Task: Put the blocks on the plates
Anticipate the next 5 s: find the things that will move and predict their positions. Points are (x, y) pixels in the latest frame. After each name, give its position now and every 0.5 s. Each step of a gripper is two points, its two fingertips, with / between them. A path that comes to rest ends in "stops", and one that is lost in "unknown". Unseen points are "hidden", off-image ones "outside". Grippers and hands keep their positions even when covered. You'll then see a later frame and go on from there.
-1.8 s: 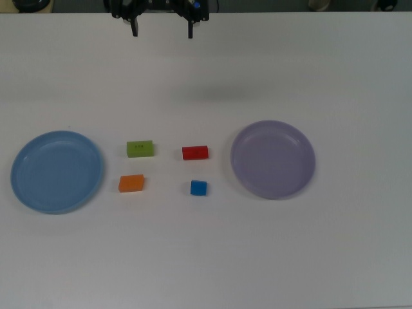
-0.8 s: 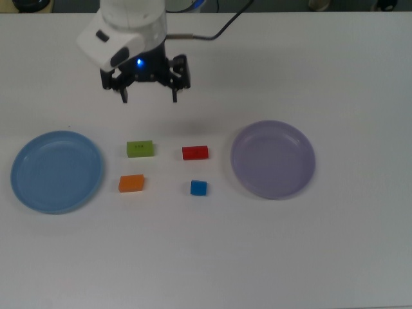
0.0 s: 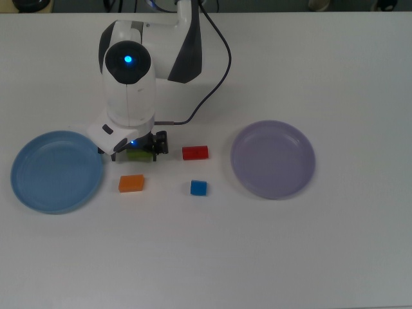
green block: (140, 153) (140, 150) (139, 149) (129, 144) (100, 141) (73, 149) (70, 166) (73, 169) stops
gripper: (116, 158)/(153, 159) (117, 154)/(154, 154) (122, 148)/(153, 147) (119, 147)/(146, 147) (89, 134)/(118, 134) (53, 148)/(82, 149) (55, 162)/(84, 163) (49, 162)/(90, 164) (91, 172)/(131, 176) (113, 181)/(152, 184) (118, 187)/(149, 190)

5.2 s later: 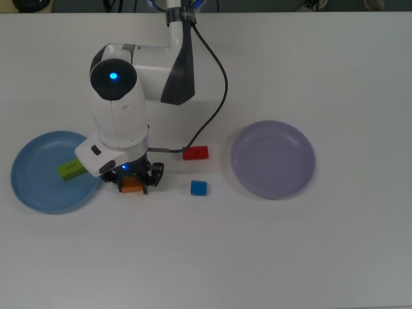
orange block: (132, 184) (83, 166) (49, 174) (58, 185) (63, 194) stops
blue cube: (199, 188) (199, 188) (199, 188) (199, 188) (199, 188) (199, 188) (199, 188) (199, 188) (199, 187) (203, 173) (249, 147)
gripper: (122, 189)/(145, 191) (73, 170)/(96, 173) (41, 178)/(63, 182) (43, 183)/(69, 187) (57, 186)/(98, 191) (132, 190)/(172, 196) (174, 184)/(212, 191) (178, 184)/(211, 190) (192, 188)/(208, 190) (192, 172)/(208, 175) (243, 147)/(259, 147)

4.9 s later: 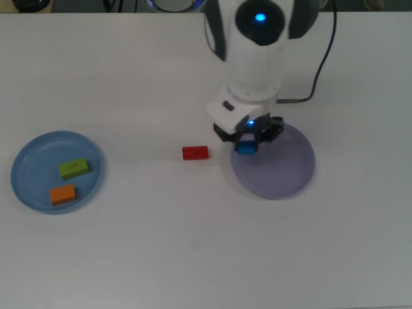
blue cube: (247, 147) (262, 147) (262, 144) (262, 142) (261, 141) (261, 141) (261, 141) (261, 141) hidden (261, 141) (261, 141)
red cylinder block: (195, 153) (195, 153) (195, 153) (195, 153) (194, 153) (192, 153) (209, 150) (260, 150) (254, 161) stops
gripper: (238, 148)/(255, 148) (250, 148)/(268, 148) (238, 147)/(275, 147) (187, 145)/(224, 149) (178, 149)/(213, 149) (178, 152)/(203, 152) (195, 146)/(222, 146) (246, 149)/(273, 149) (240, 157)/(269, 157) (220, 146)/(259, 150) (132, 94)/(177, 107)

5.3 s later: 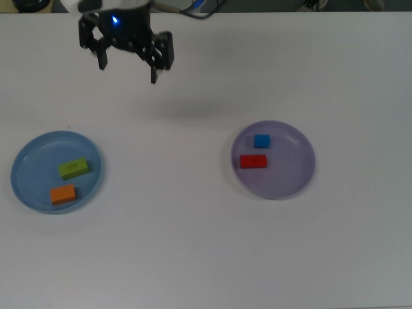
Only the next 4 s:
gripper: (105, 67)/(152, 80) (97, 43)/(144, 53) (97, 43)/(144, 47) (96, 35)/(143, 39) (94, 41)/(141, 45) stops

